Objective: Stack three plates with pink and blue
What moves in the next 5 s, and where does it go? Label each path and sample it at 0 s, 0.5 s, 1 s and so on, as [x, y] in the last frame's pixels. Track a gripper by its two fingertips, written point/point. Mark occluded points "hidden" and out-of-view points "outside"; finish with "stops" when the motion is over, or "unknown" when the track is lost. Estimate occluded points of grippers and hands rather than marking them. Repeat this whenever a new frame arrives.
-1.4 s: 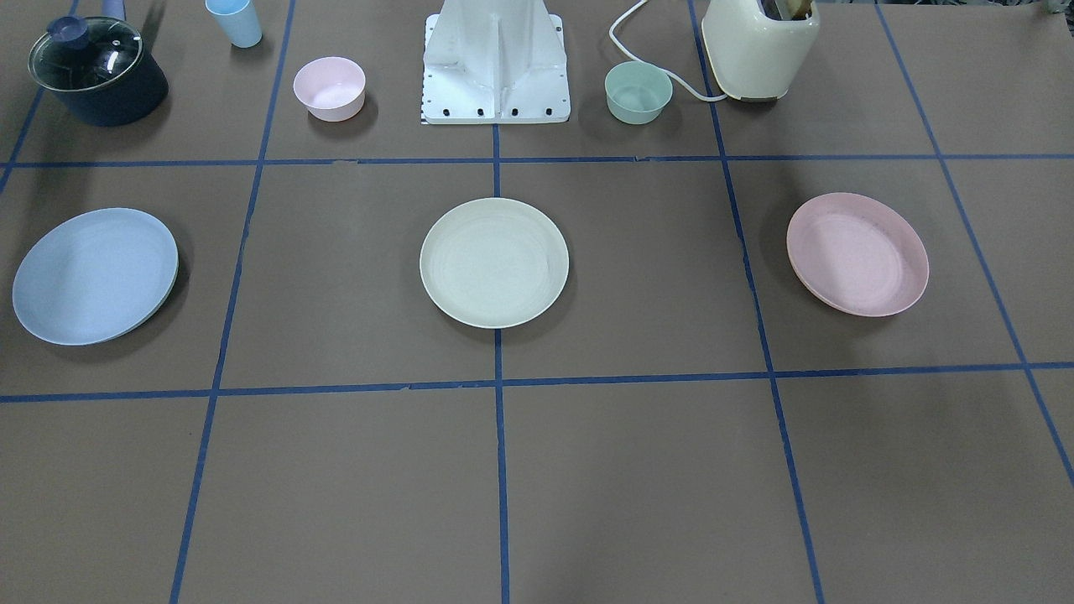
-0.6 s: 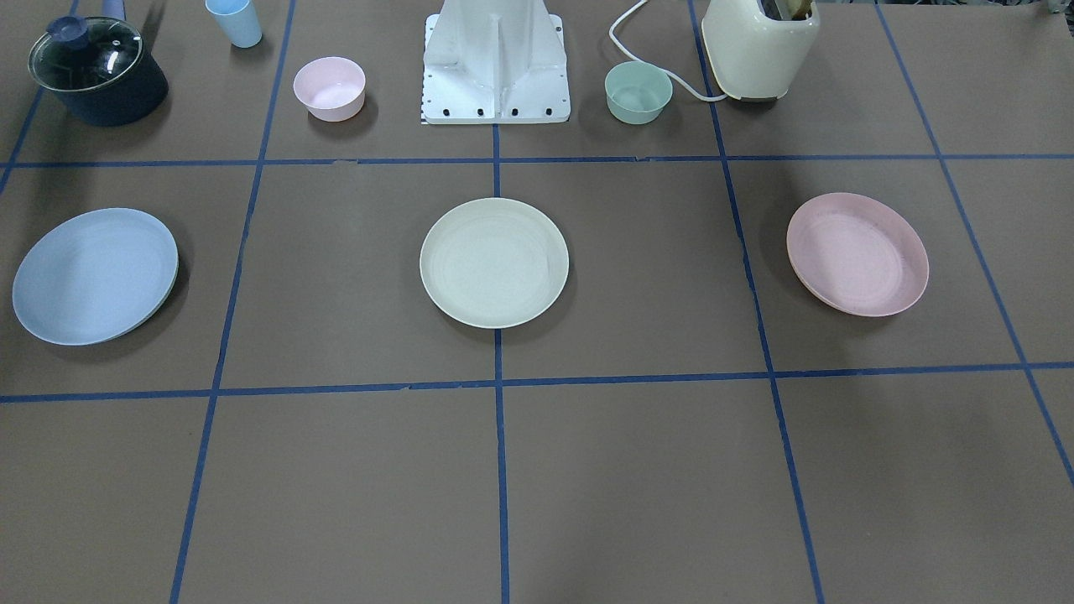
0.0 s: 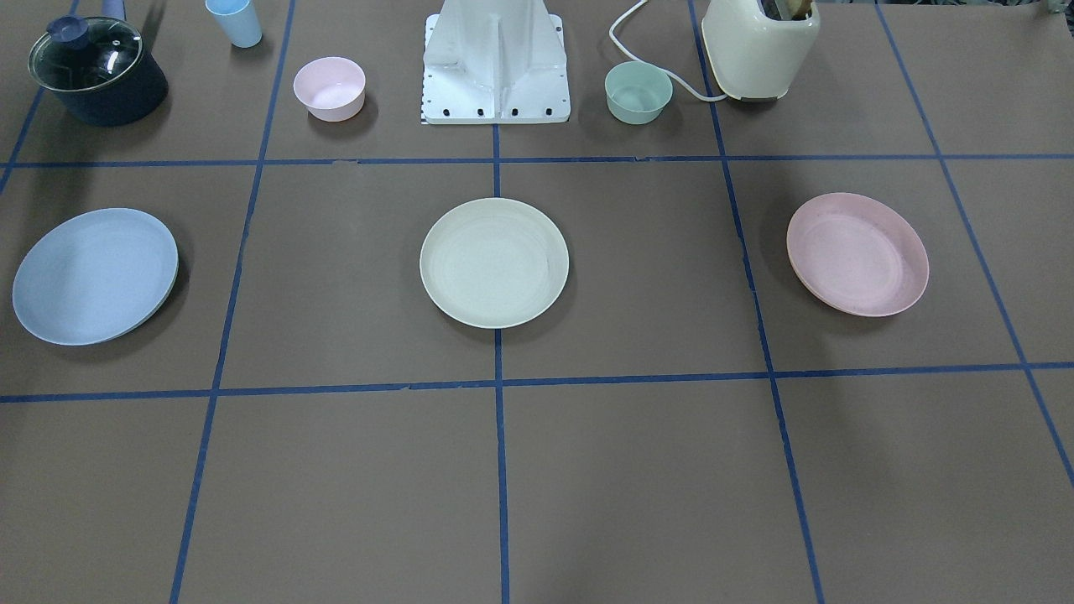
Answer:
pink plate: [857, 253] [857, 253] [857, 253] [854, 252] [833, 244] [811, 236] [749, 233] [599, 243] [519, 245] [495, 250] [493, 256]
robot's left gripper: outside outside/[1069, 255] [1007, 280]/[951, 257] [944, 280]/[896, 265] [914, 278]/[908, 276] [888, 259]/[885, 258] [833, 256]/[830, 254] [671, 261]/[669, 260] [578, 253]/[575, 252] [584, 259]/[561, 254] [686, 276]/[630, 252]

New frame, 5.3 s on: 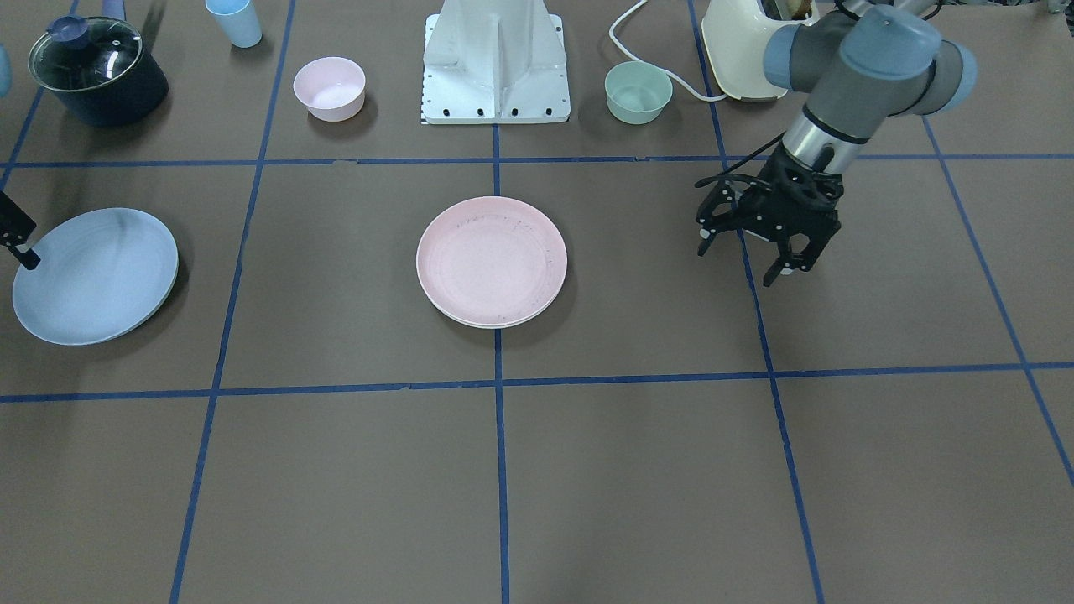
blue plate: [96, 277] [100, 273] [104, 270] [116, 269] [176, 285] [290, 267] [403, 249] [475, 244] [492, 258] stops
robot's left gripper: [761, 282]/[703, 253] [794, 281]/[734, 252] [795, 280]/[734, 252] [793, 280]/[732, 252] [791, 279]/[731, 252] [789, 279]/[729, 252] [790, 279]/[730, 253] [790, 280]/[730, 254] [790, 279]/[730, 253] [802, 281]/[741, 255] [952, 291]/[880, 261]
robot's right gripper: [34, 267]/outside [31, 274]/outside [40, 278]/[16, 283] [46, 284]/[40, 285] [98, 295]/[95, 296] [229, 258]/[227, 259] [374, 244]/[371, 245] [424, 243]/[421, 243] [436, 251]/[402, 255] [363, 266]/[296, 272] [185, 275]/[105, 294]

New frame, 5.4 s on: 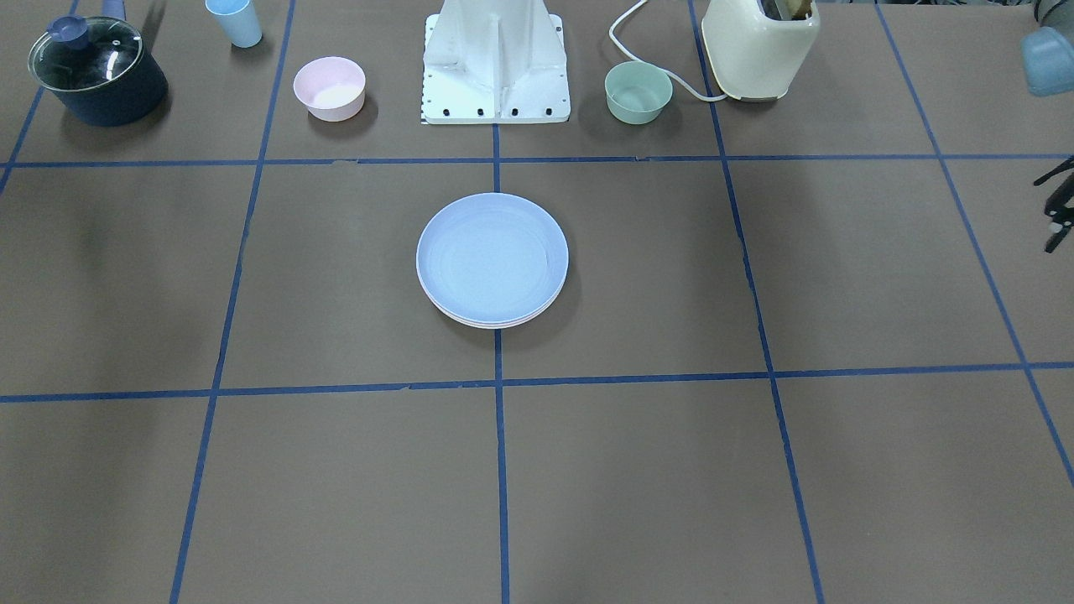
robot's left gripper: outside/[1055, 251] outside outside outside outside stops

